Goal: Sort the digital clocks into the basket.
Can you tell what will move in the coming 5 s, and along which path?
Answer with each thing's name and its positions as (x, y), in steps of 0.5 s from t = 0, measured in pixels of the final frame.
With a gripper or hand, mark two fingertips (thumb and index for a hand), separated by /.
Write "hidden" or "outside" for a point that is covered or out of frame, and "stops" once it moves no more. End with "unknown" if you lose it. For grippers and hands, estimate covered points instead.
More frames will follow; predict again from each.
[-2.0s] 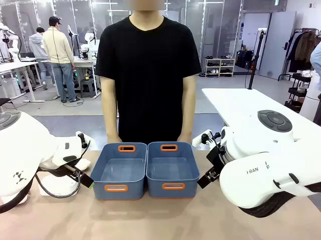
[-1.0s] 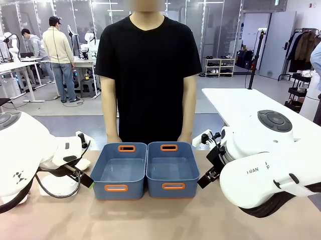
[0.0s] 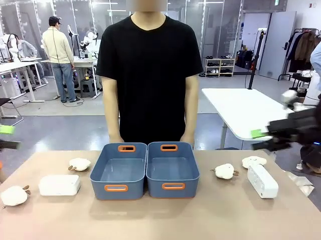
white cloud plush toy: (225, 171) (225, 171) (222, 171) (211, 155) (162, 123) (122, 170) (124, 170) stops
hand on the left: (123, 145)/(119, 152) (124, 145)/(120, 151) (129, 143)/(126, 149) (143, 143)/(140, 149) (139, 141)/(135, 148) (125, 140)/(122, 143) (127, 144)/(124, 148) (129, 148)/(125, 153) (135, 145)/(131, 150) (143, 137)/(140, 142) (141, 137)/(137, 142)
hand on the right: (181, 145)/(186, 151) (211, 139)/(215, 149) (214, 166)/(226, 175) (205, 151)/(214, 160) (161, 119)/(160, 130) (114, 173)/(123, 179) (144, 149)/(150, 156) (175, 126)/(178, 132) (192, 128)/(194, 134) (199, 148)/(204, 152) (198, 148)/(202, 152)
robot's left gripper: (14, 133)/(20, 146) outside outside outside outside outside outside (9, 154)/(9, 149) (45, 186)/(54, 169) (47, 184)/(57, 165) (49, 191)/(59, 174)
robot's right gripper: (251, 148)/(250, 136) outside outside stops

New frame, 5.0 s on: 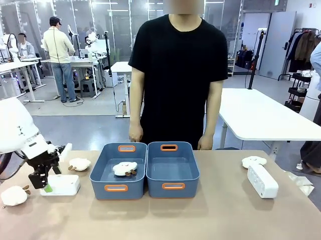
white digital clock: (59, 185) (60, 185) (60, 184) (59, 184) (59, 184) (59, 184) (59, 184) (62, 180) (75, 159) (107, 139) (163, 145)
white cloud plush toy: (79, 164) (79, 164) (79, 164) (77, 167) (87, 151) (111, 142) (125, 172) stops
hand on the left: (141, 137)/(137, 142) (129, 143)/(125, 149) (107, 142)/(106, 146) (91, 159)/(80, 164) (95, 147)/(84, 154) (110, 138)/(110, 151) (135, 160)/(132, 171) (137, 133)/(134, 141) (127, 141)/(124, 148) (119, 148)/(116, 154) (120, 145)/(116, 152)
hand on the right: (198, 148)/(202, 152) (184, 144)/(189, 151) (164, 144)/(167, 151) (165, 143)/(168, 151) (175, 143)/(178, 150) (184, 145)/(189, 151) (196, 148)/(200, 151) (203, 147)/(208, 151) (195, 145)/(199, 149) (187, 143)/(192, 149) (183, 145)/(189, 151)
robot's left gripper: (49, 191)/(59, 174) (55, 195)/(64, 178) (58, 193)/(62, 185) (54, 196)/(62, 182) (54, 196)/(62, 182) (54, 196)/(62, 182) (54, 196)/(62, 182) (54, 196)/(62, 182) (48, 183)/(58, 170) (102, 149)/(107, 138) (163, 152)/(163, 142)

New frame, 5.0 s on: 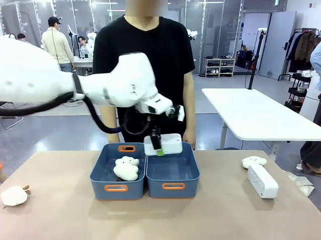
white digital clock: (163, 145) (173, 158) (172, 169) stops
white cloud plush toy: (254, 162) (254, 162) (254, 162) (254, 162) (254, 162) (241, 159) (229, 155) (207, 149) (146, 130) (129, 158) (126, 162)
hand on the left: (120, 145)/(116, 152) (141, 142)/(137, 147) (148, 143)/(143, 148) (151, 140)/(147, 145) (152, 137)/(150, 143) (151, 139)/(148, 145) (150, 141)/(146, 147) (146, 143)/(142, 149) (133, 142)/(130, 148) (123, 140)/(120, 145) (137, 143)/(134, 148)
hand on the right: (183, 145)/(189, 151) (196, 148)/(200, 152) (206, 148)/(210, 151) (203, 146)/(204, 149) (234, 140)/(240, 145) (227, 143)/(233, 150) (219, 146)/(227, 155) (202, 145)/(208, 156) (142, 127)/(144, 140) (118, 157)/(123, 164) (157, 141)/(161, 145)
robot's left gripper: (163, 152)/(163, 142) (172, 167)/(171, 157) (172, 170)/(171, 158) (170, 164)/(168, 153) (150, 153)/(151, 146) (79, 134)/(81, 128) outside/(2, 161) outside stops
robot's right gripper: outside outside outside outside outside outside outside outside outside outside/(312, 163) (287, 166)/(269, 169)

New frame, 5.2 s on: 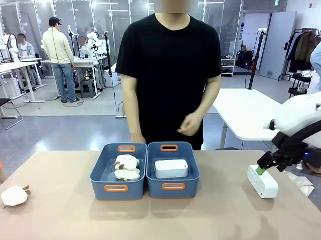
white digital clock: (262, 181) (262, 181) (262, 181) (262, 181) (262, 181) (262, 159) (256, 138) (220, 142) (189, 147) (175, 167) (167, 179)
white cloud plush toy: (15, 196) (15, 196) (15, 196) (15, 196) (15, 196) (15, 196) (15, 196) (23, 192) (48, 180) (80, 156) (108, 155)
hand on the left: (145, 144)/(142, 150) (151, 147)/(147, 153) (145, 150)/(142, 156) (142, 150)/(139, 156) (144, 145)/(141, 151) (107, 145)/(102, 148) (61, 153)/(50, 155) (42, 176)/(21, 182) (57, 178)/(45, 183) (84, 150)/(77, 161) (112, 147)/(108, 161)
hand on the right: (179, 130)/(183, 134) (201, 140)/(202, 145) (199, 133)/(199, 138) (200, 137)/(200, 142) (201, 145)/(203, 149) (192, 145)/(196, 151) (178, 145)/(182, 151) (164, 142)/(167, 149) (166, 141)/(169, 148) (171, 142)/(174, 149) (179, 143)/(183, 149)
robot's right gripper: (278, 170)/(259, 173) (276, 174)/(256, 177) (274, 175)/(254, 177) (267, 182)/(254, 184) (263, 183)/(257, 184) (262, 176)/(251, 177) (259, 139)/(253, 136) (212, 145)/(205, 143) (193, 150)/(185, 150) (193, 155)/(179, 155) (198, 152)/(183, 151)

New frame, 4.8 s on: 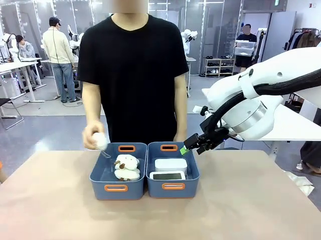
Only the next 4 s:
white cloud plush toy: (99, 141) (120, 176) stops
hand on the left: (100, 133)/(95, 148) (130, 168)/(126, 181) (140, 133)/(138, 140) (139, 146)/(136, 153) (125, 150)/(122, 156) (139, 149)/(136, 155) (142, 141)/(139, 146) (140, 138)/(136, 143) (137, 139)/(134, 143)
hand on the right: (174, 143)/(178, 149) (188, 142)/(191, 149) (203, 140)/(206, 148) (192, 139)/(195, 145) (193, 137)/(196, 144) (195, 144)/(195, 149) (200, 147)/(202, 151) (197, 148)/(200, 151) (192, 147)/(196, 151)
robot's right gripper: (197, 153)/(182, 152) (198, 152)/(183, 151) (198, 152)/(183, 151) (198, 152)/(183, 151) (198, 151)/(184, 148) (259, 146)/(259, 126) (311, 159)/(318, 136) (310, 155)/(317, 132) (310, 155)/(317, 132)

